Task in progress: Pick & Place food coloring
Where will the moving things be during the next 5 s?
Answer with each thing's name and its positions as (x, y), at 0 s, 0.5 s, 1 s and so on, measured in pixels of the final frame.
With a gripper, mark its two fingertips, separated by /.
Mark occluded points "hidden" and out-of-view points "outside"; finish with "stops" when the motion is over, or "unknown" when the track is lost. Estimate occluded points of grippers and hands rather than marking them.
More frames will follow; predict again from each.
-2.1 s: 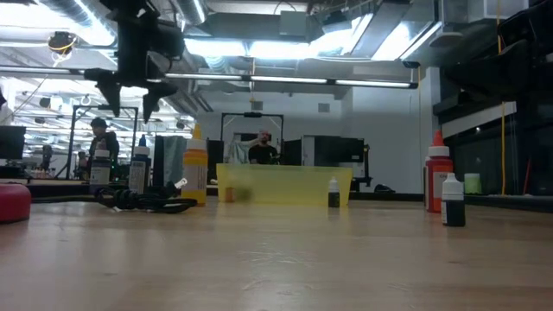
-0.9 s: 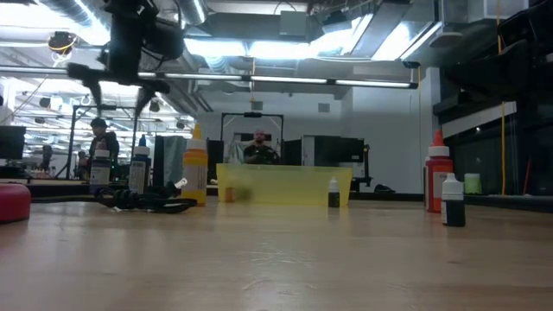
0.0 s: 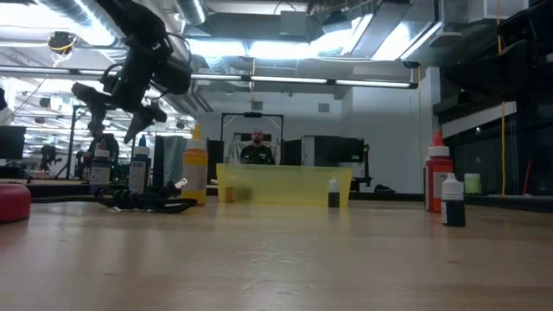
purple food coloring bottle: (100, 170) (100, 170) (100, 170) (100, 170) (100, 170) (101, 170) (114, 163) (145, 147) (177, 130) (200, 138) (222, 146)
robot's left gripper: (96, 139)/(125, 144) (80, 151)/(111, 159) (90, 151)/(119, 156) (88, 155)/(112, 160) (87, 155)/(109, 159) (95, 156)/(114, 159) (98, 156)/(111, 158) (120, 148)/(131, 150) (174, 107)/(183, 108) (227, 99)/(234, 97) (247, 116)/(253, 115)

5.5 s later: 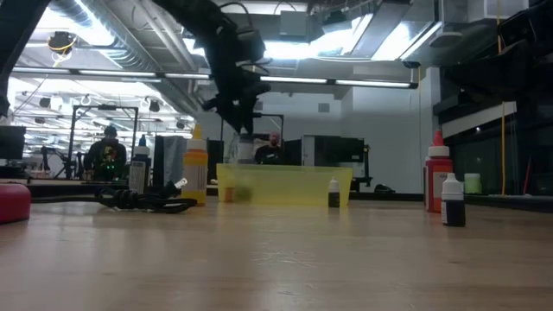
purple food coloring bottle: (245, 155) (237, 169) (235, 175) stops
robot's left gripper: (244, 134)/(251, 133) (238, 150)/(244, 149) (236, 158)/(243, 157) (233, 162)/(241, 162) (233, 142)/(247, 141) (219, 107)/(236, 101) (192, 125)/(209, 119) (159, 138)/(177, 136) (141, 149)/(159, 150) (138, 155)/(154, 158) (140, 156)/(151, 157)

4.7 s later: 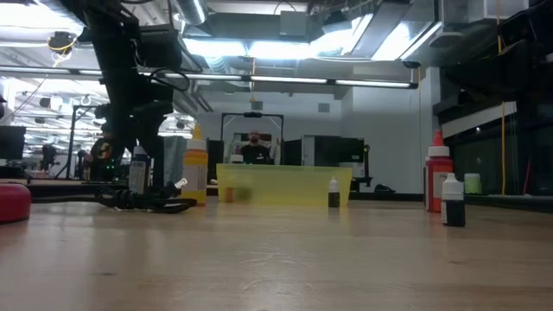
blue food coloring bottle: (140, 170) (137, 170) (162, 153) (198, 136) (245, 134) (265, 151) (264, 164) (262, 175) stops
robot's left gripper: (138, 155)/(154, 158) (142, 158)/(149, 159) (155, 139)/(162, 140) (204, 116)/(210, 117) (253, 119)/(260, 118) (268, 139)/(274, 140) (268, 161)/(274, 162) (268, 162)/(276, 163) (265, 139)/(276, 139) (258, 97)/(273, 92) (223, 104)/(226, 100)

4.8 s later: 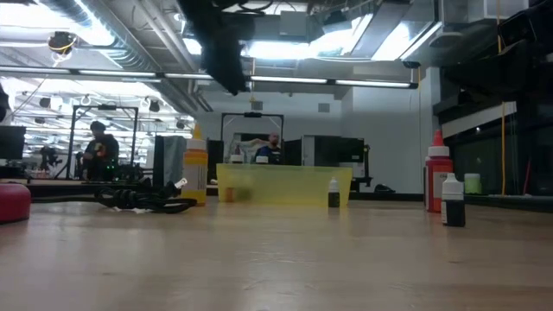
yellow food coloring bottle: (195, 168) (195, 168) (195, 168) (195, 168) (198, 162) (224, 139) (260, 136) (272, 154) (260, 170) (252, 173) (251, 175)
robot's left gripper: (238, 95)/(246, 91) (209, 115)/(211, 111) (204, 134)/(212, 130) (198, 153)/(211, 150) (196, 154)/(202, 152) (225, 119)/(230, 117) (270, 108)/(276, 105) (272, 144)/(278, 143) (257, 159)/(265, 159) (251, 160)/(258, 160) (251, 137)/(261, 137)

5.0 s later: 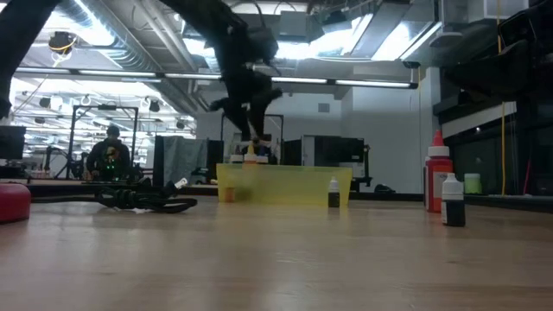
robot's left gripper: (251, 137)/(261, 137) (251, 80)/(268, 68) (187, 82)/(204, 74) (148, 109)/(167, 98) (137, 109)/(154, 100) (135, 113)/(152, 108) stops
robot's right gripper: (454, 67)/(449, 70) (454, 67)/(449, 70) (454, 67)/(449, 70) (454, 67)/(449, 70) (454, 67)/(449, 70) (454, 67)/(449, 70) (454, 67)/(449, 70) (454, 67)/(449, 70) (454, 66)/(449, 69) (432, 52)/(428, 57) (386, 8)/(383, 19)

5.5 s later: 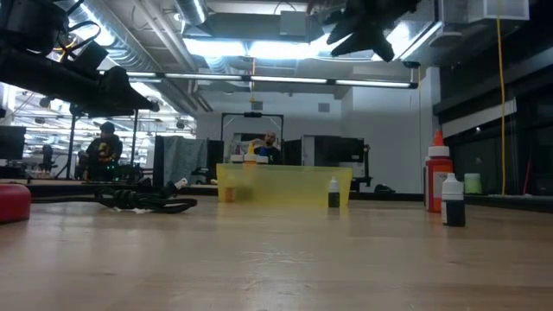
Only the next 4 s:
small dark bottle with white cap: (334, 193) (334, 193) (334, 193) (334, 193) (334, 193) (334, 193) (334, 193) (337, 182) (333, 148)
robot's right gripper: (327, 42)/(333, 52) (320, 91)/(327, 97) (320, 139)/(328, 143) (331, 151)/(340, 153) (325, 163)/(338, 166) (323, 184)/(337, 183) (325, 189)/(335, 188) (333, 185)/(337, 185) (335, 147)/(338, 148)

